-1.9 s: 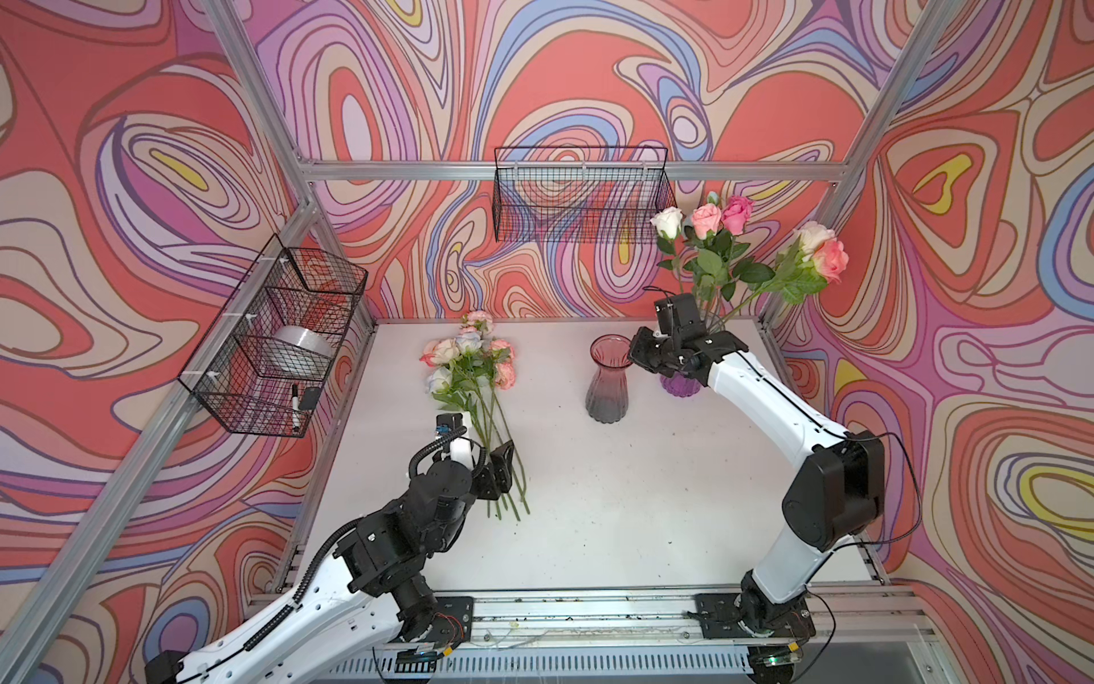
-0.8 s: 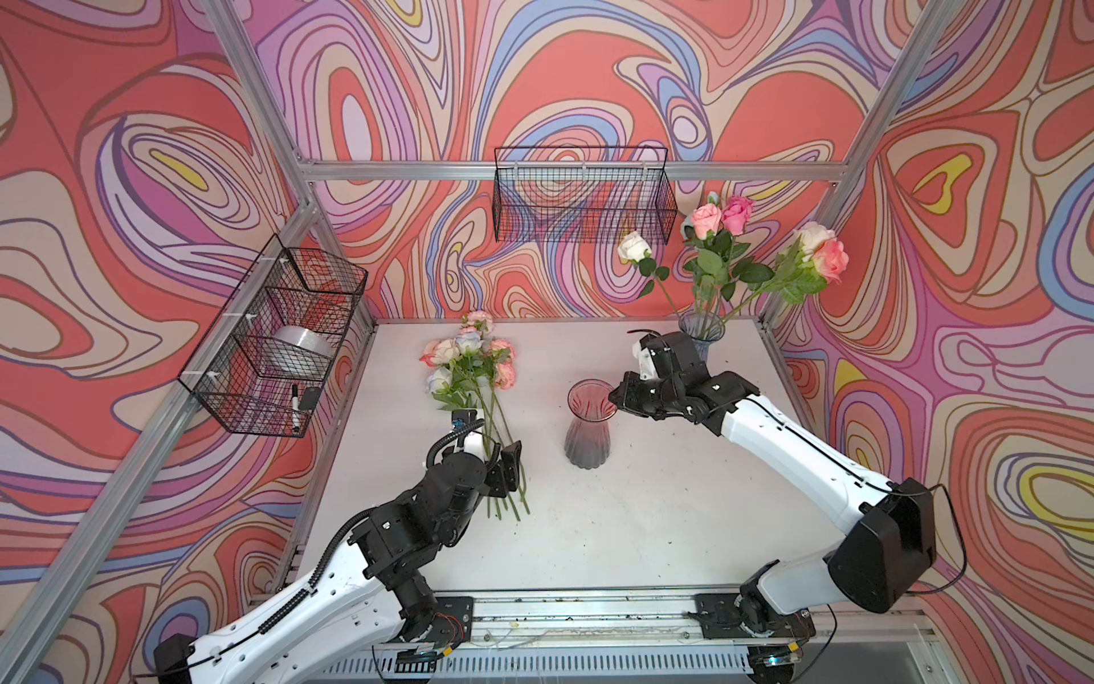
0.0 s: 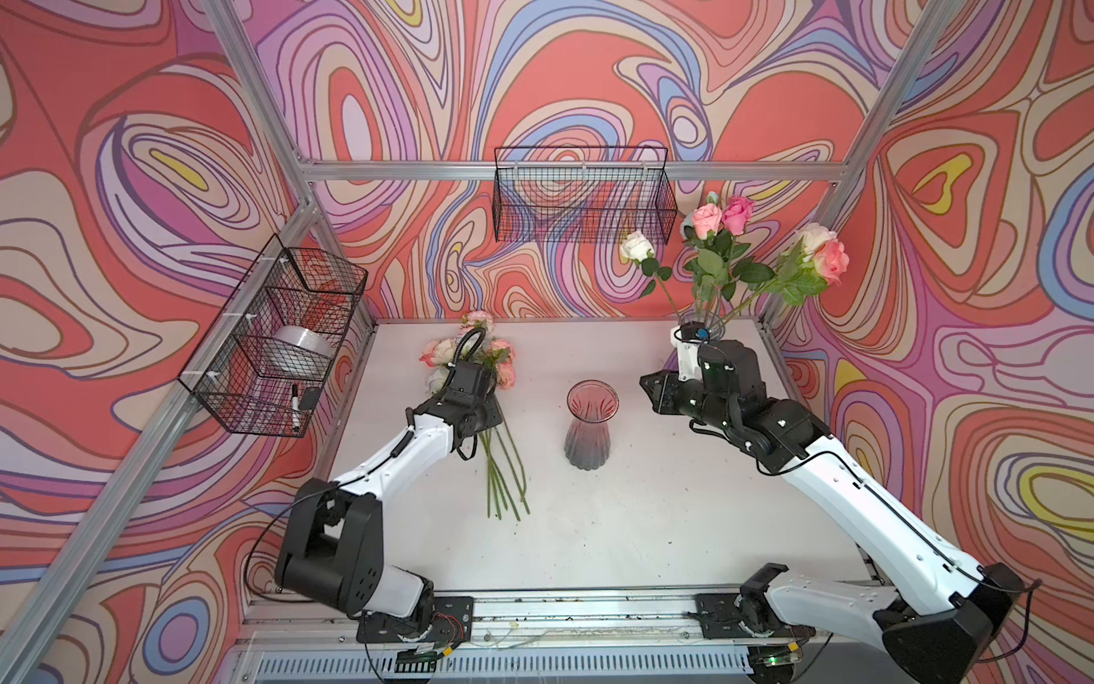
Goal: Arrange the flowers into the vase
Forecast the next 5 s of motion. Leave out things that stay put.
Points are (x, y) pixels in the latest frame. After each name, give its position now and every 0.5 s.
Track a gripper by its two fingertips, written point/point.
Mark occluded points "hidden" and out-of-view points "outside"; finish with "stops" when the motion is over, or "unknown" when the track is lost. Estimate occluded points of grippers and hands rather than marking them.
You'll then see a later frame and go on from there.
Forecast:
cream rose: (475, 414) (475, 414) (475, 411) (479, 393) (490, 358) (528, 311) (581, 202) (615, 277) (620, 335) stops
robot's left gripper: (478, 415)/(490, 410) (486, 412)/(495, 410) (484, 410)/(487, 409) (485, 394)/(486, 394) (495, 372)/(496, 372) (540, 348)/(541, 349) (593, 269)/(595, 270) (618, 312)/(619, 313) (617, 364)/(621, 366) (586, 372)/(603, 382) (496, 382)/(518, 382)
robot's right gripper: (641, 380)/(646, 380) (637, 394)/(642, 394) (636, 395)/(641, 395) (637, 394)/(641, 394) (625, 388)/(636, 386) (597, 416)/(607, 407) (622, 400)/(639, 395) (633, 397)/(652, 395) stops

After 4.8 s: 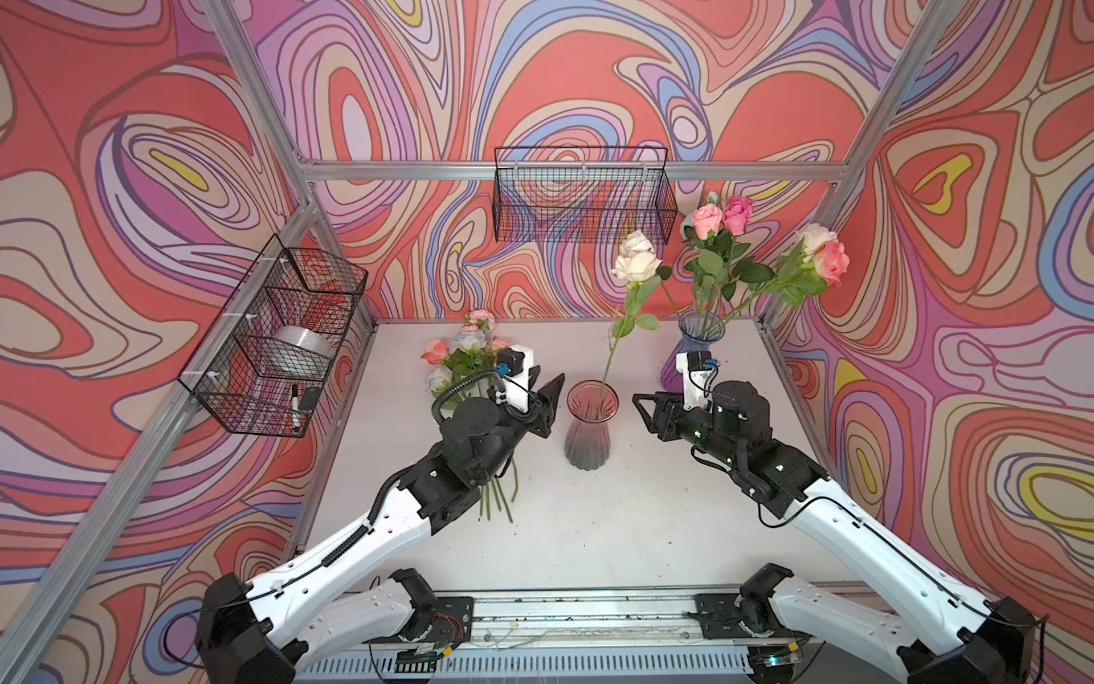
peach peony stem: (494, 410) (494, 410) (494, 410) (494, 410) (496, 401) (492, 381) (484, 359) (518, 314) (563, 263) (583, 277) (584, 325)
robot's left gripper: (540, 368)/(562, 376) (478, 415)/(495, 412) (488, 396)/(499, 396) (488, 410)/(493, 411) (494, 412)/(495, 412) (497, 389)/(499, 389) (490, 398)/(492, 398) (515, 340)/(516, 341) (565, 281)/(567, 282) (593, 342)/(594, 342) (584, 352)/(592, 354)
robot's right gripper: (634, 397)/(653, 395) (637, 406)/(651, 407) (636, 415)/(648, 416) (637, 415)/(648, 416) (638, 414)/(648, 415) (637, 414)/(647, 415) (625, 414)/(636, 413) (617, 418)/(629, 412) (631, 411)/(645, 407) stops

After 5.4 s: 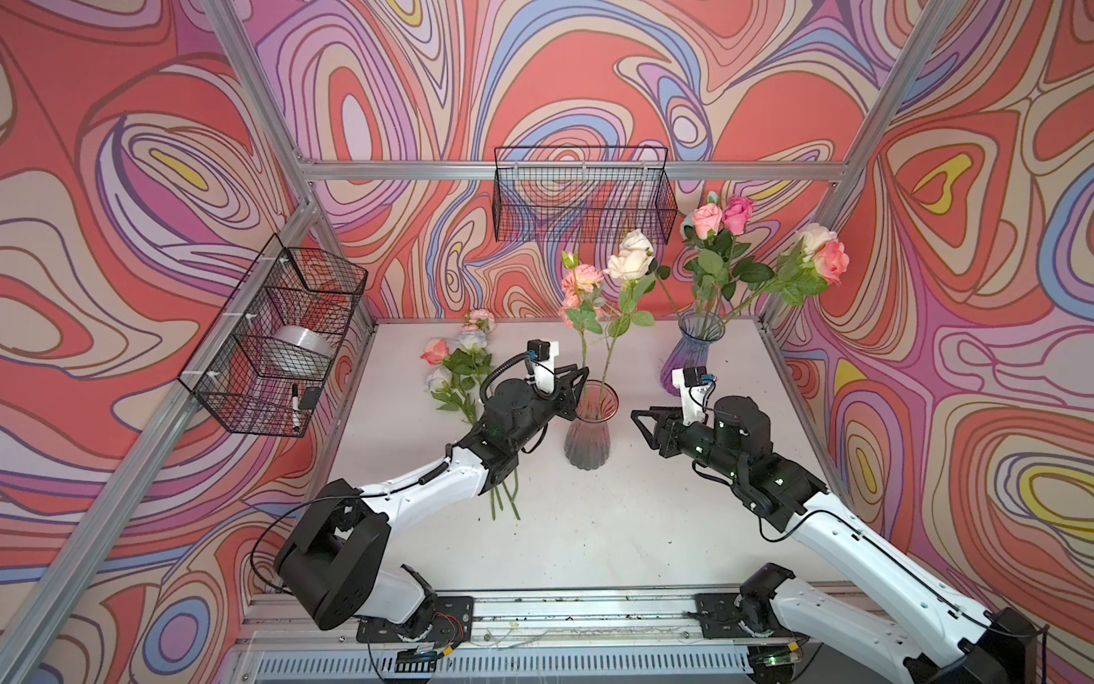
large pale blue rose: (480, 410) (480, 410) (480, 410) (480, 410) (480, 410) (485, 383) (497, 366) (505, 370) (504, 376) (504, 373) (573, 270)
robot's left gripper: (578, 367)/(588, 370) (524, 365)/(542, 366) (484, 419)/(497, 415) (483, 425)/(495, 422) (489, 425)/(490, 425) (494, 392)/(495, 392) (523, 407)/(525, 407) (520, 422)/(522, 423) (519, 427)/(520, 428) (495, 421)/(516, 431) (417, 445)/(443, 441)
robot's right gripper: (632, 414)/(648, 411) (632, 414)/(647, 411) (619, 421)/(632, 420) (611, 426)/(622, 423) (615, 426)/(627, 423) (619, 414)/(630, 411) (612, 379)/(621, 375) (529, 398)/(540, 386) (507, 402)/(510, 398) (506, 398)/(506, 398) (563, 317)/(564, 317)

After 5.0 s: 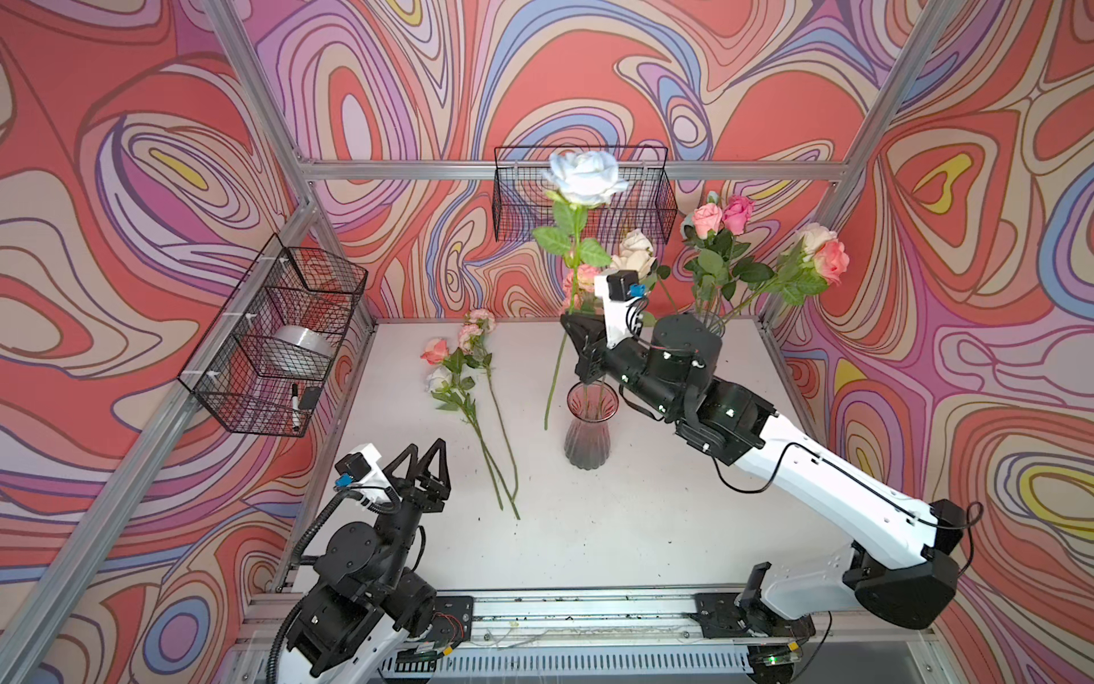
large pale blue rose: (573, 270) (651, 231) (613, 295) (600, 338) stops
robot's left gripper: (417, 445)/(443, 441) (419, 446)/(446, 441) (421, 446)/(447, 440) (424, 446)/(451, 440) (429, 445)/(456, 439) (455, 438)/(485, 431) (486, 425)/(509, 418) (493, 427)/(508, 423) (472, 425)/(488, 420) (465, 432)/(475, 428) (476, 432)/(480, 430)
robot's right gripper: (563, 317)/(564, 317) (633, 273)/(633, 273) (611, 333)/(612, 333) (599, 359)/(603, 358) (606, 354)/(613, 352) (649, 383)/(662, 381) (660, 399)/(674, 399) (660, 405)/(674, 405) stops

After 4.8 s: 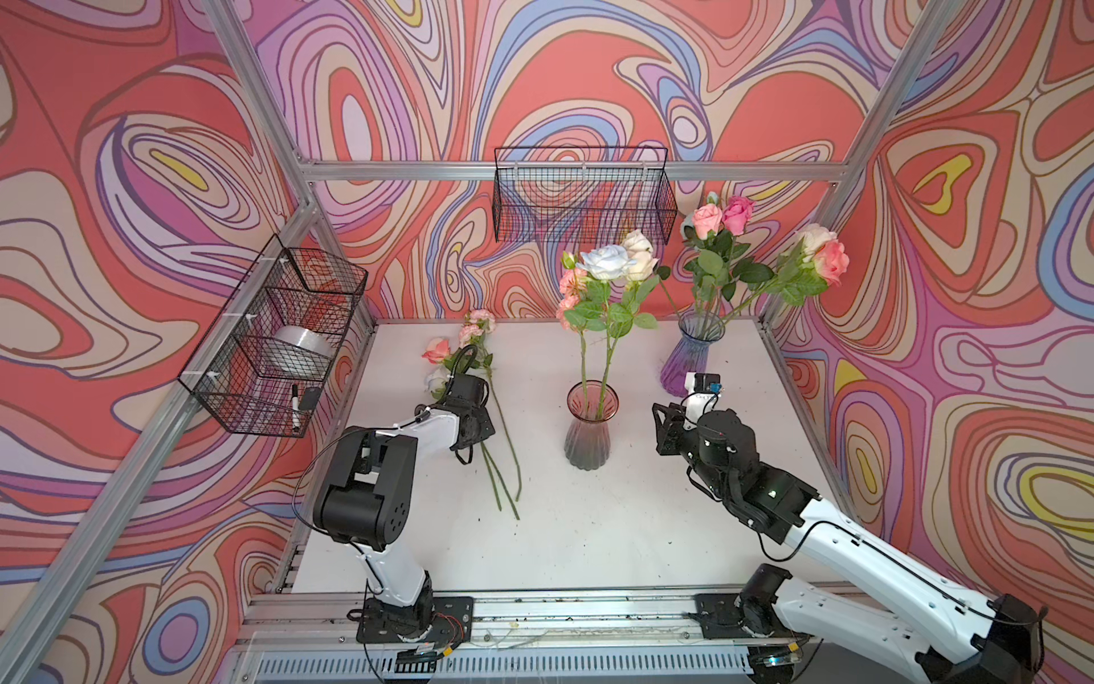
small pale blue rose: (470, 431) (472, 435) (470, 430) (475, 382) (525, 310) (577, 292) (575, 332) (571, 364) stops
robot's left gripper: (472, 432)/(481, 429) (478, 430)/(479, 430) (472, 416)/(473, 416) (483, 393)/(484, 393) (543, 337)/(544, 338) (609, 308)/(610, 309) (584, 352)/(585, 353) (575, 363)/(586, 366) (549, 372)/(578, 382) (465, 406)/(494, 400) (454, 432)/(475, 424)
robot's right gripper: (654, 405)/(668, 405) (653, 406)/(667, 406) (651, 407)/(664, 407) (619, 411)/(631, 406) (616, 401)/(629, 395) (642, 390)/(659, 388) (643, 393)/(660, 392) (642, 394)/(660, 393) (642, 395)/(659, 393) (641, 397)/(658, 395) (641, 404)/(657, 402)

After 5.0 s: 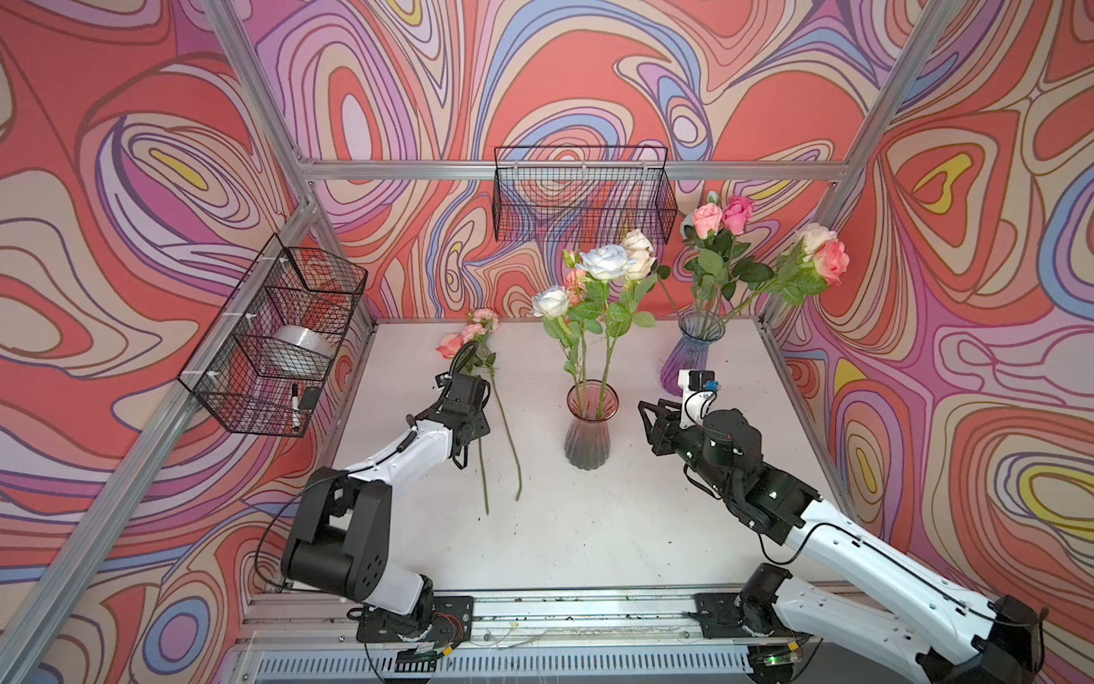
coral pink rose: (470, 410) (470, 410) (470, 410) (460, 421) (460, 407) (468, 378) (490, 369) (507, 368) (508, 365) (509, 363) (515, 360)
robot's left gripper: (454, 428)/(475, 420) (466, 401)/(480, 398) (473, 405)/(477, 404) (465, 410)/(466, 410) (465, 404)/(465, 404) (479, 395)/(480, 395) (516, 396)/(517, 396) (527, 395)/(528, 395) (525, 392)/(526, 393) (524, 390)/(525, 391) (491, 388)/(513, 397)
robot's right gripper: (641, 404)/(657, 402) (640, 411)/(656, 409) (638, 410)/(654, 409) (637, 410)/(653, 409) (628, 400)/(644, 397) (598, 395)/(611, 390) (544, 409)/(555, 398) (531, 417)/(541, 406) (527, 422)/(533, 415) stops

